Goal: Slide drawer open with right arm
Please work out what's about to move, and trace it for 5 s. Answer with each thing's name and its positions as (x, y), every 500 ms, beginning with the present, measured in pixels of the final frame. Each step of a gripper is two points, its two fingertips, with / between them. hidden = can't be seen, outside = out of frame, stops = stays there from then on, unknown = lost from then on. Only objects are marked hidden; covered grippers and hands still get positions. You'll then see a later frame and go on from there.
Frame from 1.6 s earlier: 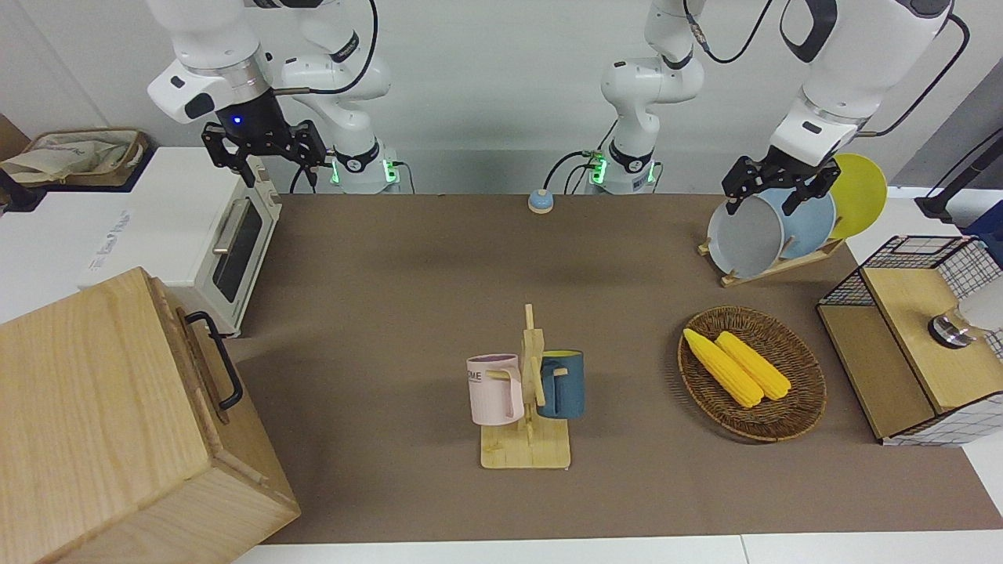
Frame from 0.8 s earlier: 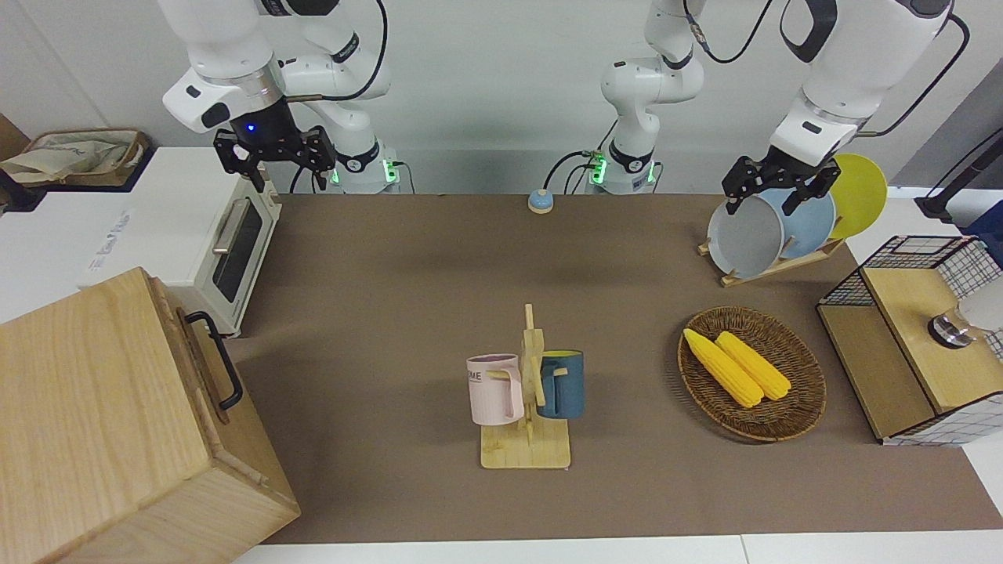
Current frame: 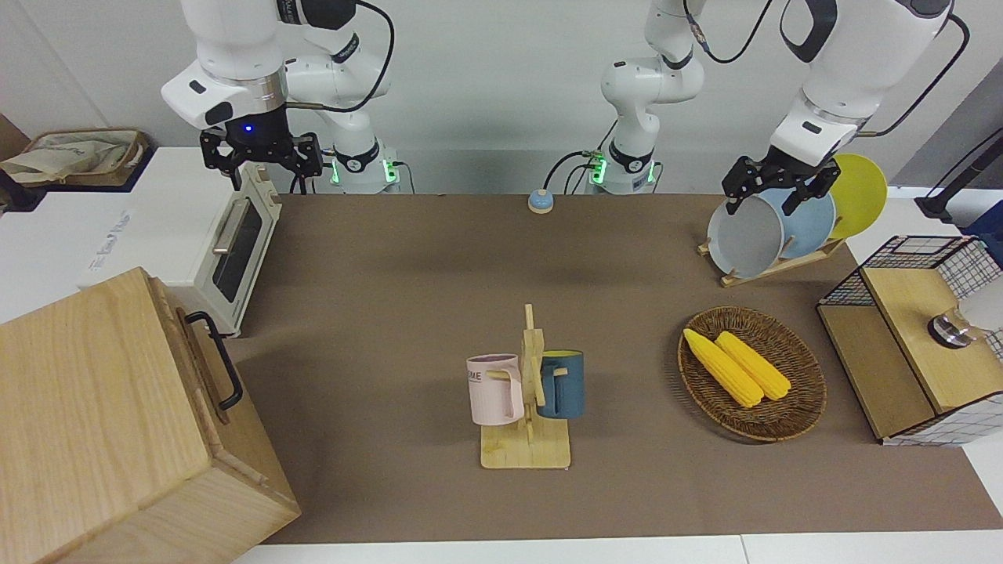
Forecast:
left gripper: (237, 190)/(303, 193) (237, 199)/(299, 209) (238, 209)/(295, 226) (239, 219)/(291, 243) (245, 235)/(289, 259) (248, 259)/(284, 287) (235, 291)/(267, 323) (218, 313)/(249, 347) (207, 327)/(236, 363) (199, 338)/(230, 371) (204, 348)/(227, 372)

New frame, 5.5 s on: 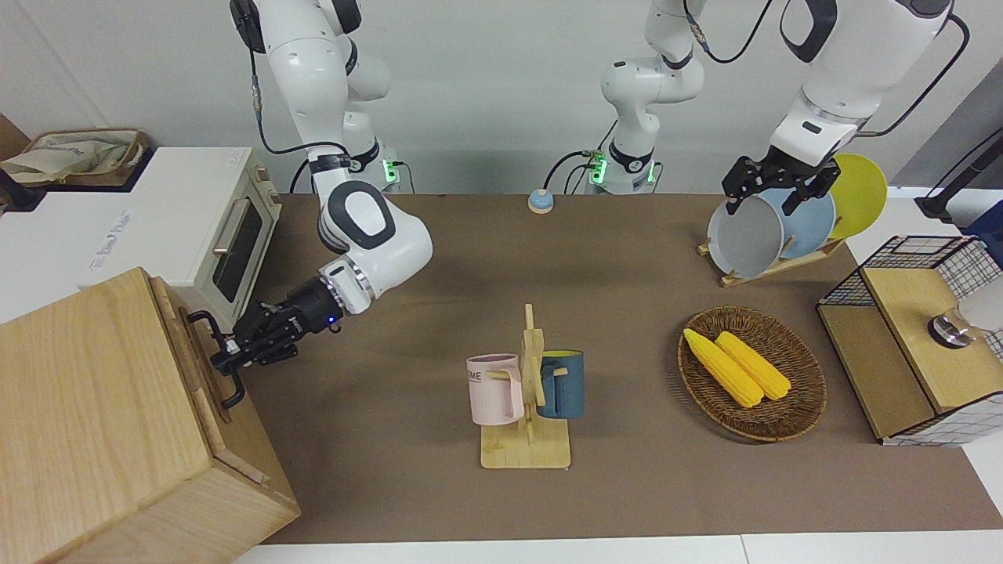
wooden drawer with black handle: (127, 420) (160, 402) (197, 382) (237, 361) (277, 340) (285, 335) stops
small green packet: hidden (192, 368) (232, 348) (274, 326) (316, 304) (324, 299) stops
left gripper: (215, 359)/(224, 370) (248, 342)/(258, 352) (288, 323)/(298, 332) (329, 300)/(338, 310) (371, 277)/(379, 288) (379, 273)/(387, 284) (381, 270)/(389, 284) (391, 252)/(402, 286) (401, 247)/(419, 281) (401, 223)/(440, 248) (376, 188)/(435, 203)

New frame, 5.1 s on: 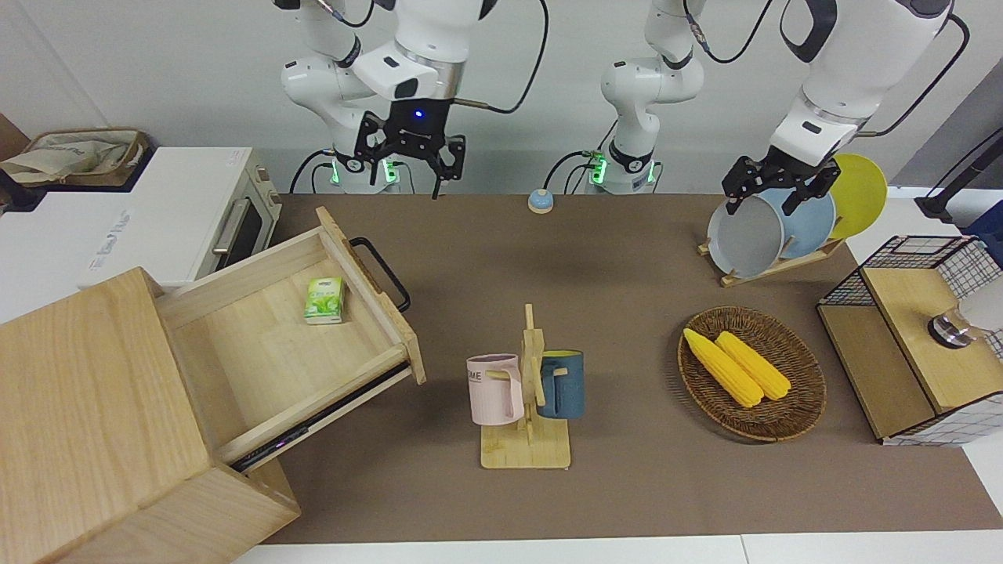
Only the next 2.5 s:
left gripper: (373, 183)/(434, 197) (317, 159)/(382, 166) (279, 168)/(343, 170) (249, 176)/(311, 176) (245, 181)/(307, 180) (240, 185)/(303, 183)

